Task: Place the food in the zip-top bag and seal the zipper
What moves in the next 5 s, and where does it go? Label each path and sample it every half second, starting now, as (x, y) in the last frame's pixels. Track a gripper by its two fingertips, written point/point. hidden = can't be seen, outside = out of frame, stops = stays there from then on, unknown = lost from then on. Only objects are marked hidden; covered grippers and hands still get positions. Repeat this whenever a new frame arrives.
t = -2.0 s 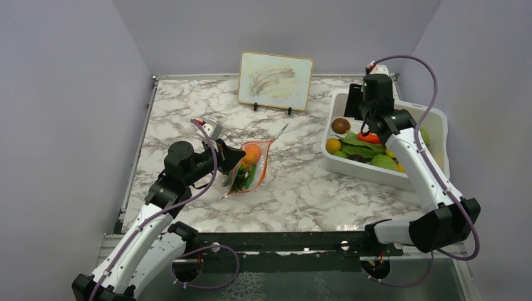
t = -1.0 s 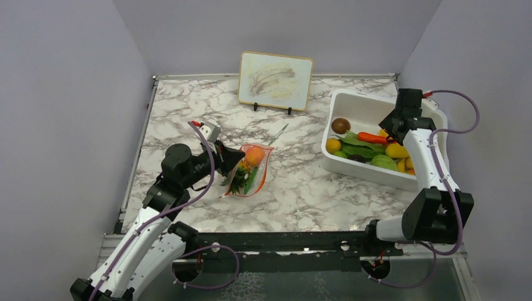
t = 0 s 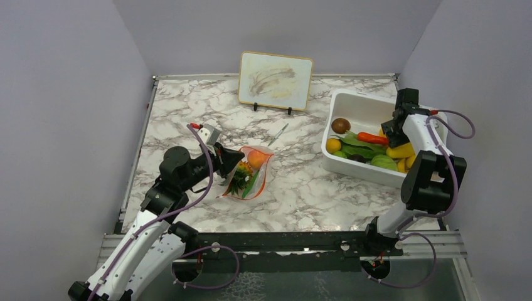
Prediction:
orange carrot: (372, 138) (371, 140) (370, 138) (370, 138) (369, 138) (371, 134) (376, 126) (373, 106) (348, 115) (323, 131) (292, 156)
robot's right gripper: (387, 135)/(391, 146) (385, 140)/(387, 144) (388, 139)/(388, 140) (387, 133)/(390, 145) (380, 140)/(382, 148) (386, 130)/(388, 136) (392, 122)/(395, 128) (385, 96)/(390, 99) (354, 100)/(360, 98) (332, 122)/(336, 115) (298, 154)/(297, 145)

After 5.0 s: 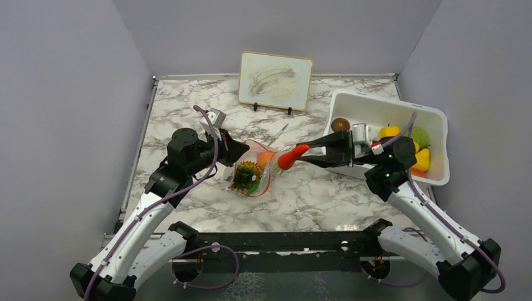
clear zip-top bag with orange zipper: (252, 168) (251, 170) (249, 174) (254, 176) (259, 176) (254, 177) (251, 175) (249, 169) stops
orange carrot: (292, 156) (269, 171) (262, 160) (263, 165) (263, 166) (258, 171) (254, 170) (250, 163) (245, 157) (248, 163) (249, 163)
round orange fruit: (264, 160) (261, 161) (257, 166) (261, 168) hidden hidden (260, 170) (256, 165) (252, 155) stops
robot's left gripper: (249, 146)/(249, 146) (250, 151)/(250, 151) (250, 155)/(250, 155) (253, 156)/(253, 156) (254, 158)/(254, 158) (254, 158)/(254, 158) (252, 157)/(252, 157) (245, 144)/(245, 144) (242, 149)/(242, 149) stops
robot's right gripper: (297, 155)/(297, 146) (275, 174)/(273, 165) (263, 167)/(261, 159) (261, 172)/(258, 165) (261, 173)/(258, 167) (264, 181)/(257, 164) (264, 172)/(270, 149) (273, 140)/(298, 120) (325, 112)/(354, 110) (368, 121)/(393, 127) (393, 133)/(415, 146)

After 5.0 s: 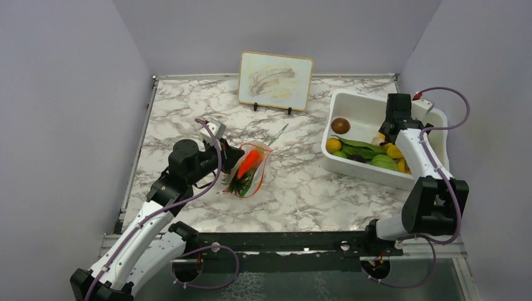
oblong yellow squash: (403, 150) (403, 150) (402, 151) (401, 152) (394, 142) (381, 131) (349, 115) (308, 130) (280, 156) (264, 173) (259, 175)
robot's left gripper: (244, 150)/(244, 150) (242, 149)/(242, 149) (242, 149)/(242, 149) (242, 149)/(242, 149) (242, 149)/(242, 149) (242, 150)/(242, 150) (242, 150)/(242, 150) (243, 149)/(243, 149) (246, 143)/(246, 143) (251, 140)/(251, 140) (254, 143)/(254, 143)
robot's right gripper: (393, 133)/(415, 146) (397, 137)/(414, 154) (398, 140)/(411, 155) (398, 143)/(409, 155) (395, 133)/(407, 144) (383, 123)/(397, 131) (347, 112)/(362, 113) (306, 132)/(317, 124) (282, 157)/(288, 152) (256, 178)/(263, 179) (254, 165)/(264, 170)

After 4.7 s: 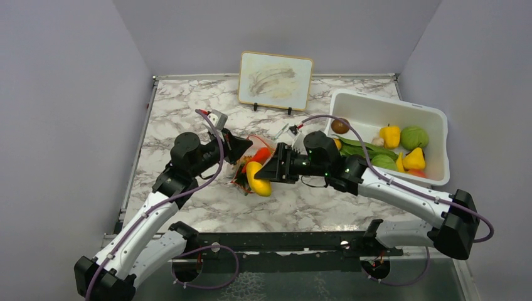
orange carrot: (258, 159) (257, 163) (257, 166) (258, 168) (260, 167) (255, 164) (244, 159) (247, 164) (249, 169) stops
oblong yellow squash: (258, 179) (260, 172) (262, 165) (265, 165) (270, 173) (266, 172) (256, 166) (259, 170) (262, 173) stops
small pineapple with green leaves: (243, 175) (245, 177) (247, 179) (249, 181) (251, 182) (245, 180) (231, 175) (235, 180) (239, 185) stops
robot's left gripper: (252, 141)/(252, 141) (256, 146)/(256, 146) (257, 149)/(257, 149) (257, 150)/(257, 150) (257, 149)/(257, 149) (253, 143)/(253, 143) (246, 141)/(246, 141) (252, 151)/(252, 151) stops
robot's right gripper: (256, 176)/(266, 179) (254, 160)/(266, 167) (257, 155)/(270, 161) (262, 156)/(278, 158) (281, 165)/(289, 164) (279, 165)/(280, 165) (275, 166)/(275, 166) (276, 158)/(290, 153) (286, 132)/(309, 125) (328, 112)/(352, 112) (364, 113)/(388, 116)

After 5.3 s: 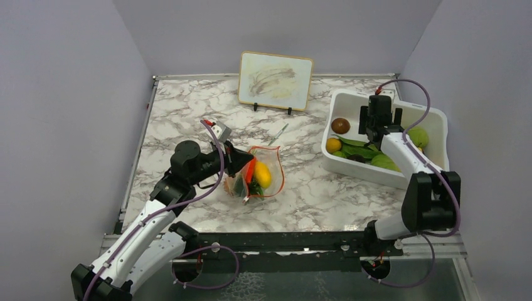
yellow bell pepper: hidden hidden (390, 138) (390, 138) (387, 136) (380, 128) (363, 120) (332, 126) (298, 142) (274, 158) (265, 164)
robot's right gripper: (369, 128)/(391, 130) (373, 131)/(396, 132) (382, 130)/(404, 133) (382, 131)/(400, 133) (380, 132)/(398, 135) (375, 116)/(395, 120) (357, 113)/(376, 115) (323, 122)/(339, 120) (297, 144)/(305, 131) (269, 169)/(272, 151) (261, 162)/(273, 154)

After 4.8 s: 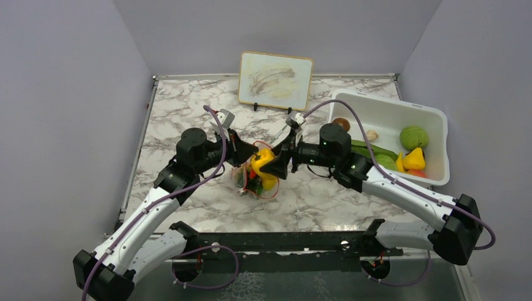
clear zip-top bag with orange zipper: (256, 170) (260, 170) (261, 170) (261, 171) (261, 170) (264, 168) (269, 168) (271, 171) (274, 170) stops
oblong yellow squash: (269, 176) (271, 174) (272, 173) (272, 176) (272, 176) (273, 176) (277, 177) (279, 178) (280, 175) stops
yellow bell pepper: (264, 163) (267, 166) (269, 166) (271, 169) (271, 169) (272, 165) (276, 160) (279, 159) (281, 156) stops
small pineapple with green leaves: (246, 179) (247, 184) (246, 182) (245, 180) (246, 178) (251, 178) (258, 179) (260, 181) stops
robot's left gripper: (258, 147)/(258, 147) (259, 148)/(259, 148) (261, 149)/(261, 149) (262, 150)/(262, 150) (262, 149)/(262, 149) (264, 145)/(264, 145) (264, 147)/(264, 147) (264, 146)/(265, 147) (254, 150)/(261, 168) (251, 178)/(253, 201) (246, 183)/(249, 200)
robot's right gripper: (262, 166)/(269, 152) (263, 159)/(277, 158) (259, 152)/(278, 153) (271, 152)/(285, 150) (282, 162)/(292, 160) (284, 170)/(285, 170) (288, 168)/(289, 168) (290, 170)/(290, 170) (295, 162)/(296, 162) stops

